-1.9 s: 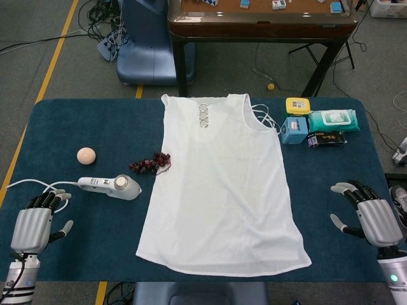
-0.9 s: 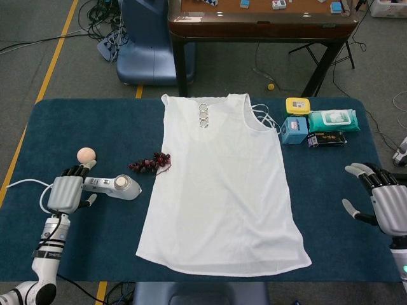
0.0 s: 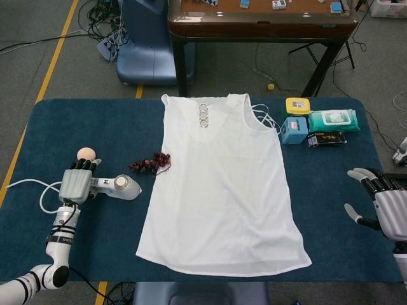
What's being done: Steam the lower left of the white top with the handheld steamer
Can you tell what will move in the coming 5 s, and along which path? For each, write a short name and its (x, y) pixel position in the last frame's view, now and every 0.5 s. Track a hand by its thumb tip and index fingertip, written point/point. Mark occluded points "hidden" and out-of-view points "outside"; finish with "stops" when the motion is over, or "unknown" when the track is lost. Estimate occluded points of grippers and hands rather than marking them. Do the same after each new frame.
white handheld steamer: (112, 187) (112, 187) (113, 187) (114, 187) (115, 185) (116, 184) (115, 182) (126, 184) (150, 191) (169, 199) (180, 204)
left robot hand: (97, 191)/(100, 160) (100, 190)/(102, 167) (104, 190)/(107, 171) (106, 190)/(108, 174) (108, 189)/(111, 175) (108, 188)/(110, 174) (108, 186)/(109, 172) (118, 188)/(119, 173) (140, 194)/(142, 180) (159, 202)/(161, 187) (172, 206)/(174, 192)
right robot hand: (345, 204)/(348, 173) (348, 205)/(350, 173) (350, 207)/(353, 175) (350, 207)/(352, 176) (351, 208)/(354, 177) (348, 209)/(350, 177) (341, 210)/(343, 179) (327, 215)/(323, 187) (303, 223)/(289, 200) (288, 236)/(265, 216) (282, 243)/(259, 225)

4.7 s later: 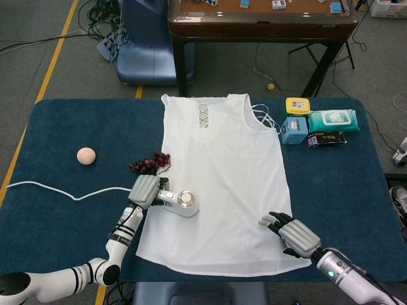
white handheld steamer: (174, 201) (184, 205) (186, 203) (182, 199) (174, 194) (186, 205) (194, 211) (173, 193) (172, 194) (191, 209) (197, 215)
left robot hand: (165, 204)/(167, 189) (176, 208)/(179, 193) (178, 206)/(181, 191) (173, 201)/(176, 187) (165, 198)/(168, 184) (177, 209)/(182, 194) (184, 213)/(189, 199) (164, 196)/(167, 182) (163, 200)/(167, 185) (183, 212)/(189, 198) (188, 216)/(194, 202)
right robot hand: (282, 240)/(258, 222) (281, 245)/(259, 227) (282, 245)/(260, 227) (282, 246)/(260, 228) (281, 246)/(259, 229) (282, 247)/(260, 230) (283, 248)/(261, 230) (281, 247)/(259, 230) (281, 247)/(258, 230) (283, 249)/(260, 231) (284, 249)/(262, 233)

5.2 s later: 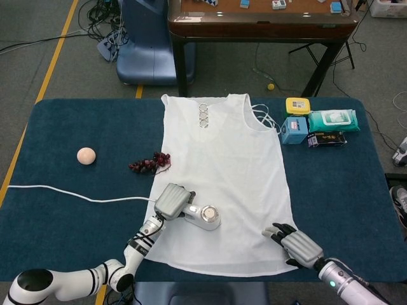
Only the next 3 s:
white handheld steamer: (195, 214) (174, 204) (148, 194) (119, 188) (109, 188) (111, 191) (110, 191)
left robot hand: (186, 215)/(191, 201) (165, 206)/(167, 191) (141, 197)/(141, 182) (113, 192)/(110, 177) (103, 192)/(100, 173) (104, 198)/(102, 162) (93, 201)/(90, 157)
right robot hand: (284, 250)/(262, 233) (284, 248)/(263, 232) (287, 232)/(269, 211) (308, 210)/(296, 180) (312, 209)/(302, 178) (315, 208)/(304, 178) (318, 207)/(309, 176)

